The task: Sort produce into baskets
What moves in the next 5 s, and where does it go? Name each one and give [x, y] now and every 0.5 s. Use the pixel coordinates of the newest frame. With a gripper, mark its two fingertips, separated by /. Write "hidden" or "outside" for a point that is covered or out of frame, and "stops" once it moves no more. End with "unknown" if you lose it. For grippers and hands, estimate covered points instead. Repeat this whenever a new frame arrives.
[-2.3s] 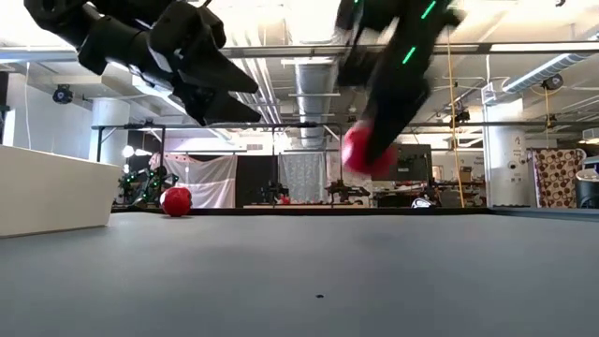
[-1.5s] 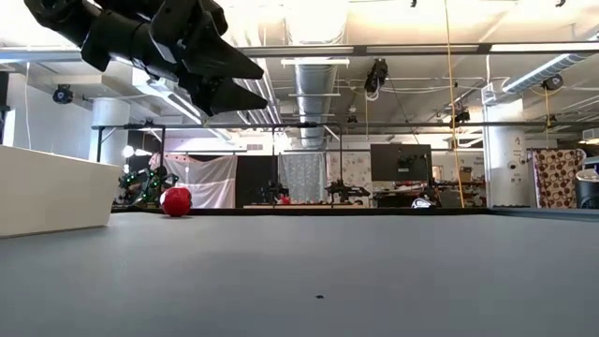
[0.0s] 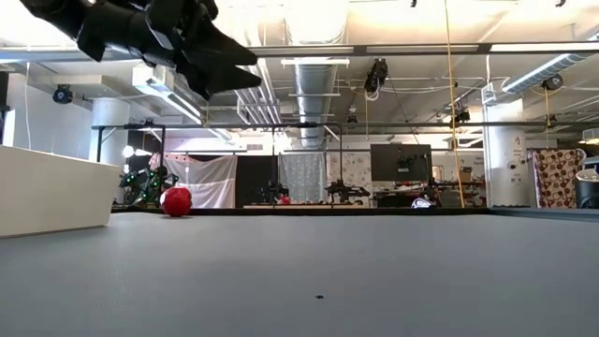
red apple: [176, 201] [176, 201] [176, 201] [176, 201] [176, 201] [176, 201] [176, 201] [196, 202] [206, 202] [186, 201] [186, 201]
robot's left gripper: [264, 82]/[260, 63] [205, 120]/[210, 110] [173, 145]/[185, 143] [165, 163]/[177, 167] [171, 172]/[182, 177] [158, 180]/[166, 181] [158, 192]/[162, 192] [170, 195]/[173, 195] [191, 190]/[195, 190] [187, 197]/[191, 198] [185, 193]/[188, 194]
robot's right gripper: outside [521, 49]/[525, 69] [396, 51]/[403, 67] [409, 76]/[412, 84] [412, 88]/[416, 93] [418, 103]/[422, 106] [421, 104]/[424, 106] [425, 105]/[427, 107] [428, 109]/[429, 110] [431, 118]/[431, 116] [434, 118]/[433, 118]

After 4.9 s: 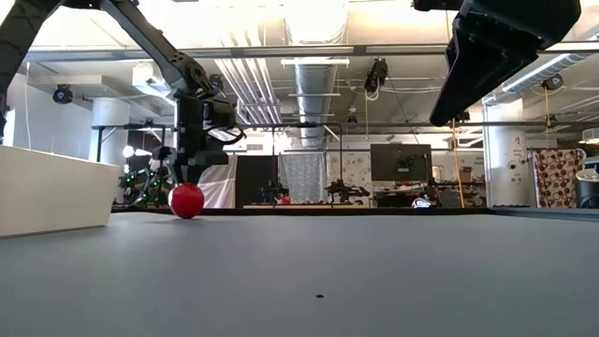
red apple: [186, 201] [186, 201] [204, 201] [259, 201] [337, 202] [382, 202] [383, 203] [383, 203] [383, 203] [379, 196] [381, 160]
robot's left gripper: [188, 196]/[191, 197] [151, 183]/[154, 184] [173, 196]/[176, 198] [224, 208]/[227, 209] [291, 211]/[293, 212] [281, 198]/[283, 198] [266, 191]/[267, 191] [246, 125]/[246, 123] [274, 94]/[273, 92] [250, 121]/[248, 120] [248, 123]/[246, 122]
robot's right gripper: [433, 118]/[432, 117] [434, 119]/[433, 118] [435, 120]/[433, 119] [435, 122]/[434, 121] [454, 148]/[451, 141] [442, 142]/[448, 124] [393, 166]/[405, 154] [370, 173]/[389, 170] [370, 197]/[390, 192] [363, 208]/[387, 206] [367, 168]/[385, 171]

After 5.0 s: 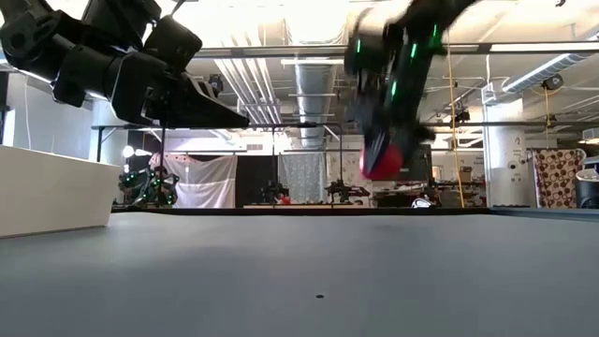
robot's left gripper: [248, 123]/[246, 122] [248, 126]/[245, 125] [250, 121]/[248, 120] [250, 120]/[248, 120] [250, 122]/[247, 122] [251, 120]/[249, 120] [251, 120]/[249, 119] [256, 117]/[255, 117] [258, 115]/[258, 115] [253, 129]/[253, 129] [256, 121]/[256, 120]
robot's right gripper: [367, 168]/[385, 171] outside outside outside outside outside outside outside [417, 90]/[449, 106] [313, 81]/[332, 87] [315, 103]/[334, 105]

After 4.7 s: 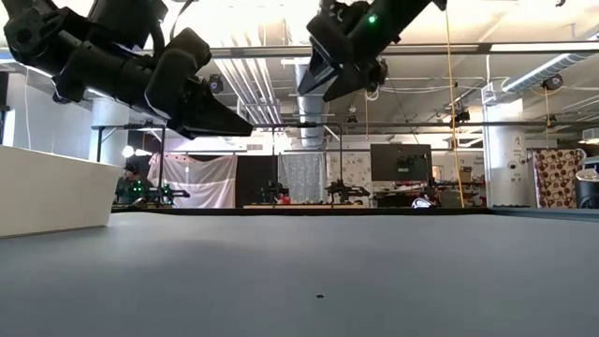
robot's left gripper: [253, 131]/[253, 129] [254, 104]/[254, 103] [222, 93]/[221, 92] [195, 86]/[194, 84] [174, 75]/[172, 73] [157, 89]/[154, 85] [155, 95]/[152, 91] [156, 99]/[153, 95] [157, 103]/[154, 100] [157, 107]/[154, 104] [158, 109]/[155, 106]
robot's right gripper: [304, 85]/[326, 92] [329, 110]/[343, 108] [379, 72]/[381, 83] [465, 34]/[451, 63] [479, 54]/[462, 77] [475, 87]/[460, 104] [474, 94]/[459, 110] stops

